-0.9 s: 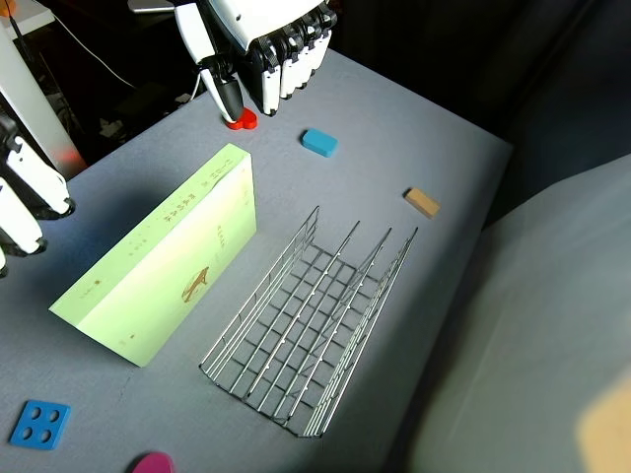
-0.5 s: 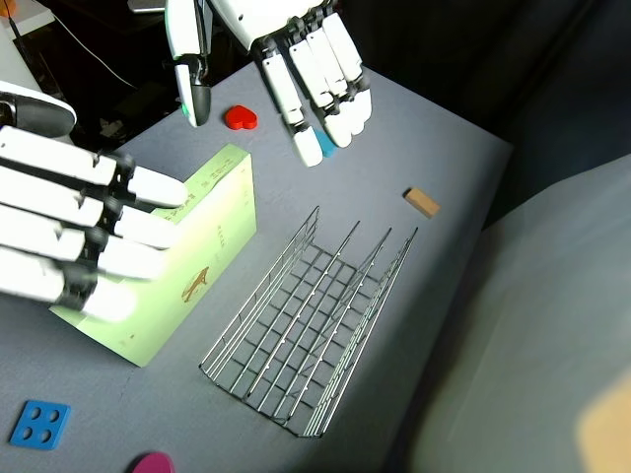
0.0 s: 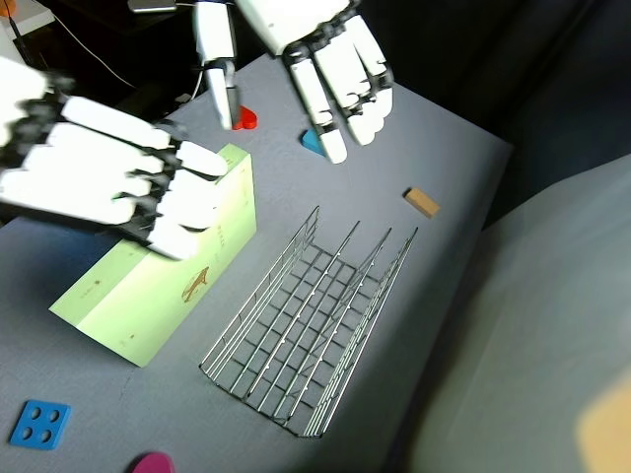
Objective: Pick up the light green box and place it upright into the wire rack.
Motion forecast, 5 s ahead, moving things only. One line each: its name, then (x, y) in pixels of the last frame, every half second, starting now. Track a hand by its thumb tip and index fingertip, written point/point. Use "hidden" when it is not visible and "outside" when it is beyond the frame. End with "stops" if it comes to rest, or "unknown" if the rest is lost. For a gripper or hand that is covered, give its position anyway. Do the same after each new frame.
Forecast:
light green box: (166, 254) (166, 254) (166, 254) (166, 254) (166, 254) (166, 254) (158, 244) (148, 231) (184, 231) (220, 232) (253, 235)
left robot hand: (123, 150)/(224, 167) (144, 169)/(243, 178) (156, 181)/(254, 188) (164, 200)/(266, 209) (170, 204)/(249, 209) (176, 208)/(232, 210) (172, 194)/(222, 197) (166, 175)/(213, 181) (199, 167)/(248, 175) (232, 159)/(283, 168) (262, 159)/(314, 170)
right robot hand: (230, 126)/(337, 160) (275, 121)/(378, 149) (293, 114)/(391, 137) (289, 116)/(386, 140) (286, 116)/(384, 140) (283, 115)/(382, 141) (283, 115)/(382, 140) (282, 114)/(382, 140) (288, 116)/(384, 144) (294, 119)/(386, 148) (300, 120)/(389, 150)

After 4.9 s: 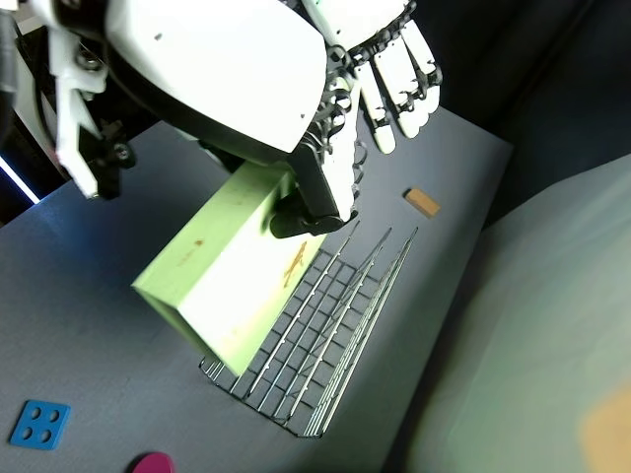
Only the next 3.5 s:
light green box: (248, 233) (270, 246) (280, 269) (279, 276) (278, 283) stops
left robot hand: (258, 153)/(311, 163) (276, 185)/(325, 197) (280, 225)/(327, 235) (279, 235)/(325, 244) (278, 245)/(324, 254) (274, 251)/(328, 261) (258, 246)/(350, 254) (246, 225)/(353, 235)
right robot hand: (299, 120)/(388, 151) (303, 117)/(391, 148) (304, 117)/(392, 147) (287, 123)/(377, 156) (270, 129)/(361, 164) (257, 133)/(349, 169) (246, 135)/(336, 171) (238, 137)/(328, 179)

